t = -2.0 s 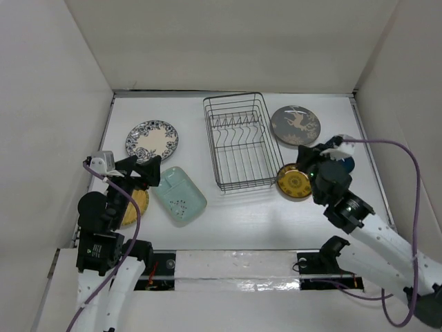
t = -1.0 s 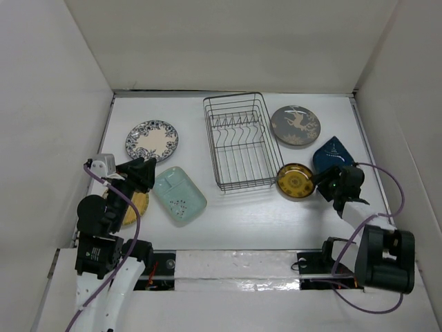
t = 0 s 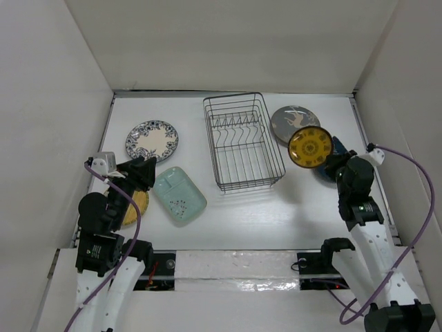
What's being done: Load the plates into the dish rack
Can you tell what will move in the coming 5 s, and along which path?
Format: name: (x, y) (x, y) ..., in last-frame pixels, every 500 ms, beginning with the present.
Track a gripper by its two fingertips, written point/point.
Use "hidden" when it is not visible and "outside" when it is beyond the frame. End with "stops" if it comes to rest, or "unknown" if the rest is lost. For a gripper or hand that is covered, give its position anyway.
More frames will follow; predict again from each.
small yellow patterned plate with dark rim: (311, 147) (267, 109) hidden hidden (257, 124) stops
dark blue leaf-shaped plate: (334, 159) (334, 159) (334, 159) (334, 159) (334, 159) (334, 159) (334, 159) (329, 154) (317, 129) (266, 90) hidden
right gripper: (327, 158)/(327, 163) (274, 113)/(276, 116) (257, 113)/(261, 113) (253, 124)/(258, 124) (279, 122)/(283, 131) (319, 145)/(322, 153) (341, 167)/(343, 174) (342, 164)/(344, 168) (331, 142)/(332, 146) (272, 101)/(276, 103) (249, 98)/(254, 98)

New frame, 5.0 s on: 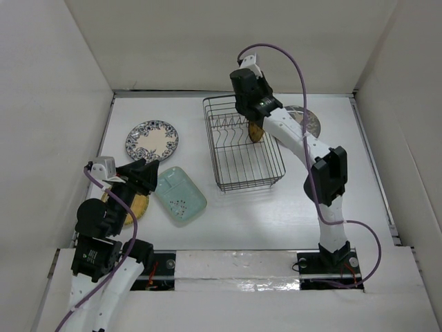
grey plate with deer motif: (296, 126) (296, 126) (296, 126) (296, 126) (296, 126) (296, 126) (294, 125) (312, 119) (249, 76) (235, 110) (236, 105)
right gripper: (249, 98)/(254, 98) (244, 113)/(249, 112) (242, 120)/(247, 119) (237, 122)/(249, 120) (269, 128)/(280, 129) (316, 138)/(322, 147) (307, 137)/(309, 141) (322, 134)/(321, 138) (263, 99)/(264, 104) (236, 121)/(241, 120) (237, 114)/(242, 113)

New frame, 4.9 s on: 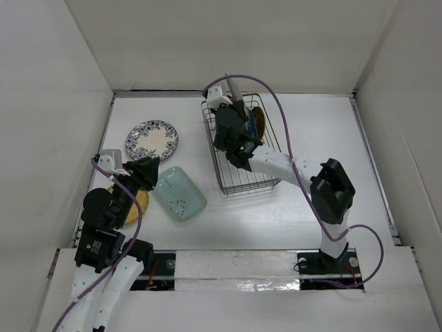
small yellow patterned plate with dark rim: (258, 125) (258, 125) (262, 125) (265, 125) stops
dark blue leaf-shaped plate: (247, 125) (248, 125) (252, 124) (256, 124) (256, 124) hidden (258, 123) stops
grey plate with deer motif: (236, 104) (235, 112) (238, 117) (245, 113) (248, 117) stops
white plate with blue floral rim: (152, 142) (152, 142) (152, 142) (152, 142) (152, 142) (152, 142) (152, 142) (152, 142) (152, 142) (146, 143) (153, 128)
wire dish rack: (244, 144) (244, 144) (248, 144) (251, 144) (252, 143) stops
right gripper: (237, 113)/(242, 113) (236, 120)/(242, 119) (237, 123)/(243, 122) (241, 120)/(247, 119) (244, 123)/(251, 122) (244, 120)/(259, 119) (219, 113)/(223, 129) (183, 126)/(183, 145) (170, 141)/(171, 147) (167, 144)/(169, 147) (175, 127)/(177, 131)

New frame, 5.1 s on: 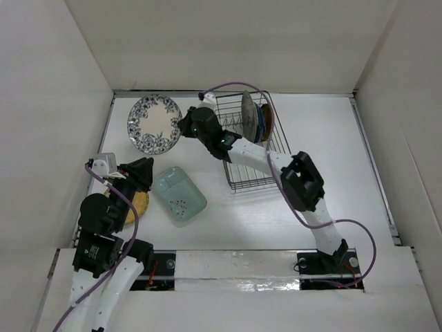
white plate with blue floral rim: (155, 124) (211, 86) hidden (241, 106) (240, 116) hidden hidden (245, 118) stops
pale green rectangular plate: (179, 194) (179, 194) (179, 194) (179, 194) (179, 194) (179, 194) (179, 194) (179, 194) (179, 194) (177, 183) (203, 132)
right gripper: (178, 123)/(180, 127) (229, 100)/(230, 104) (235, 108)/(239, 108) (240, 111)/(245, 110) (240, 120)/(245, 119) (240, 120)/(255, 116) (224, 114)/(227, 133) (185, 165)/(193, 186) (187, 174)/(193, 191) (189, 173)/(190, 179) (212, 133)/(214, 137)

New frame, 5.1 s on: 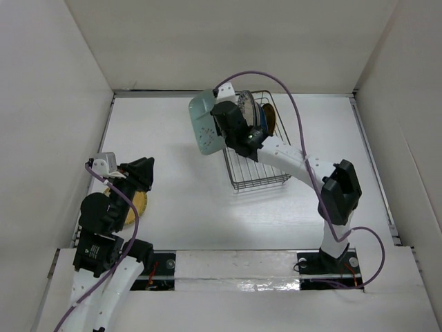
pale green rectangular plate: (208, 122) (231, 105) (237, 107) (240, 112) (238, 121) (238, 124) hidden (238, 124) stops
round yellow woven plate: (124, 205) (124, 205) (124, 205) (124, 205) (124, 205) (124, 205) (124, 205) (124, 205) (124, 205) (126, 196) (131, 174)
left gripper: (145, 158)/(153, 158) (145, 158)/(153, 158) (145, 158)/(153, 158) (145, 158)/(153, 158) (146, 158)/(154, 158) (146, 157)/(154, 157) (142, 157)/(146, 157) (138, 157)/(144, 157) (139, 157)/(144, 157) (137, 158)/(142, 158) (133, 160)/(140, 160)
right gripper: (216, 124)/(219, 128) (230, 110)/(236, 109) (236, 111)/(241, 109) (238, 114)/(243, 113) (235, 120)/(241, 119) (225, 117)/(236, 120) (180, 137)/(185, 155) (145, 166)/(146, 185) (142, 178)/(143, 191) (142, 183)/(143, 189) (148, 165)/(150, 169)

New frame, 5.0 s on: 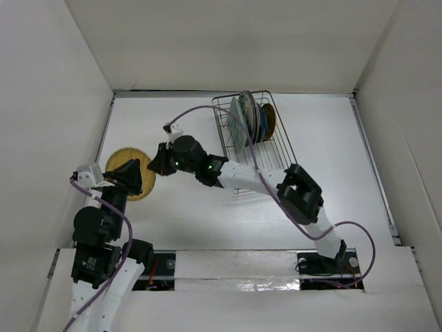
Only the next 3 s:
round yellow woven plate: (131, 174) (223, 97) hidden hidden hidden (232, 124) (232, 124)
left gripper: (133, 160)/(139, 160) (134, 159)/(141, 159) (136, 158)/(144, 159) (137, 158)/(149, 157) (137, 156)/(161, 155) (143, 155)/(167, 154) (142, 156)/(166, 154)
right gripper: (148, 165)/(150, 169) (229, 106)/(231, 109) (226, 121)/(231, 120) (226, 124)/(234, 123) (224, 124)/(242, 125) (263, 137)/(271, 148) (289, 145)/(290, 168)

